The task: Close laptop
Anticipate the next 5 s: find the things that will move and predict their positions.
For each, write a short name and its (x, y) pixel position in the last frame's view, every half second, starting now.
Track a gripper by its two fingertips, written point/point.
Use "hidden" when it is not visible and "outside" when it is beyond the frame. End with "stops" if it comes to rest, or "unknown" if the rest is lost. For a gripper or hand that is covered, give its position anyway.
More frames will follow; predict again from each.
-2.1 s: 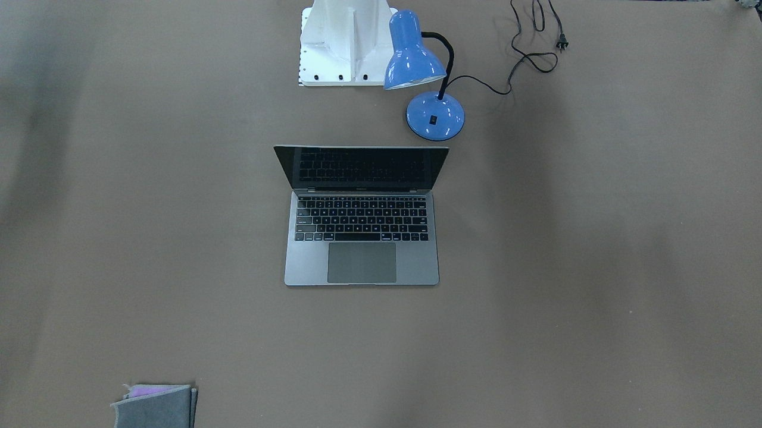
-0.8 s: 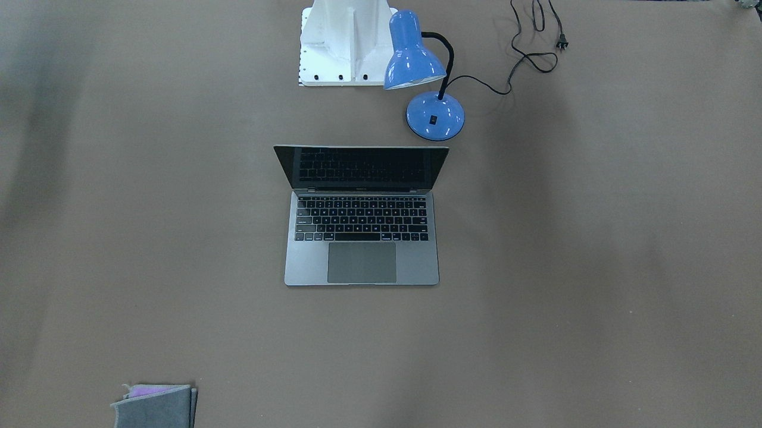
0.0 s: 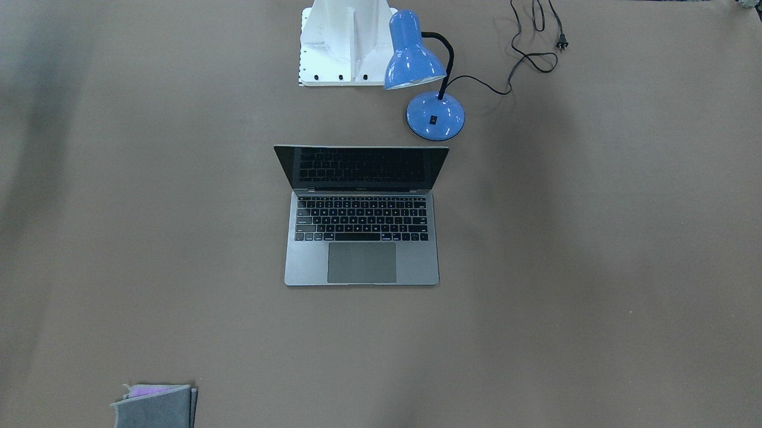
robot's left gripper: outside outside outside (753, 190)/(705, 163) (645, 163)/(619, 143) (559, 124)/(559, 124) (503, 106)/(503, 106) (457, 124)/(457, 124) (440, 134)/(440, 134) (436, 133)/(436, 133) (432, 135)/(432, 135)
robot's right gripper: outside outside outside (26, 127)/outside (86, 105)/(69, 114) (138, 84)/(138, 84) (211, 87)/(211, 87) (265, 91)/(265, 91) (292, 99)/(292, 99) (293, 126)/(293, 126) (293, 142)/(293, 142)

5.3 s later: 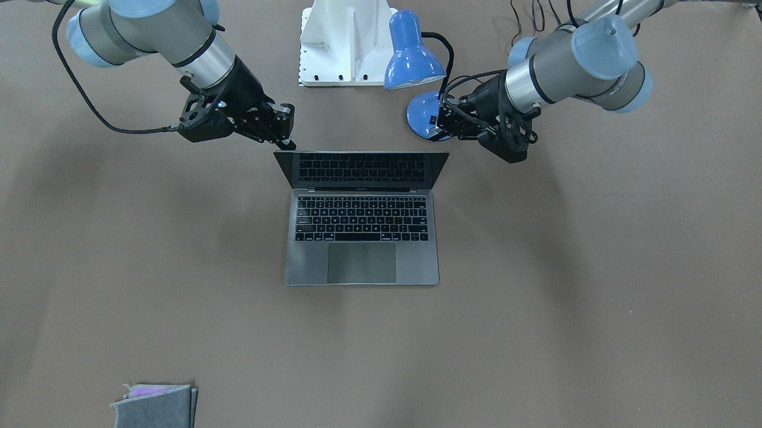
silver laptop: (362, 218) (362, 225) (362, 232) stops
robot's left gripper: (429, 140)/(429, 140) (430, 156)/(430, 156) (433, 186)/(433, 186) (435, 218)/(435, 218) (436, 245)/(436, 245) (440, 270)/(440, 270) (439, 270)/(439, 270) (451, 252)/(444, 250) (548, 228)/(510, 215) (699, 214)/(647, 196) outside/(755, 166)
robot's right gripper: (294, 152)/(294, 152) (291, 164)/(291, 164) (294, 185)/(294, 185) (292, 213)/(292, 213) (289, 237)/(289, 237) (283, 256)/(283, 256) (281, 262)/(281, 262) (242, 266)/(242, 266) (162, 274)/(142, 272) (56, 260)/(8, 263) outside

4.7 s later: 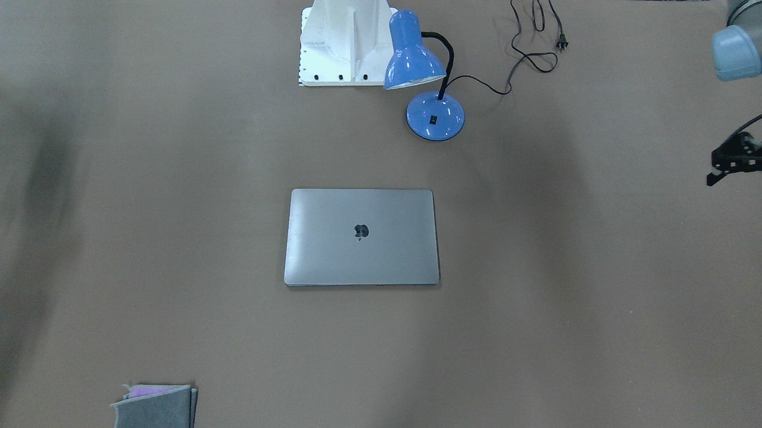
robot's left gripper: (761, 202)/(707, 184) outside outside outside stops

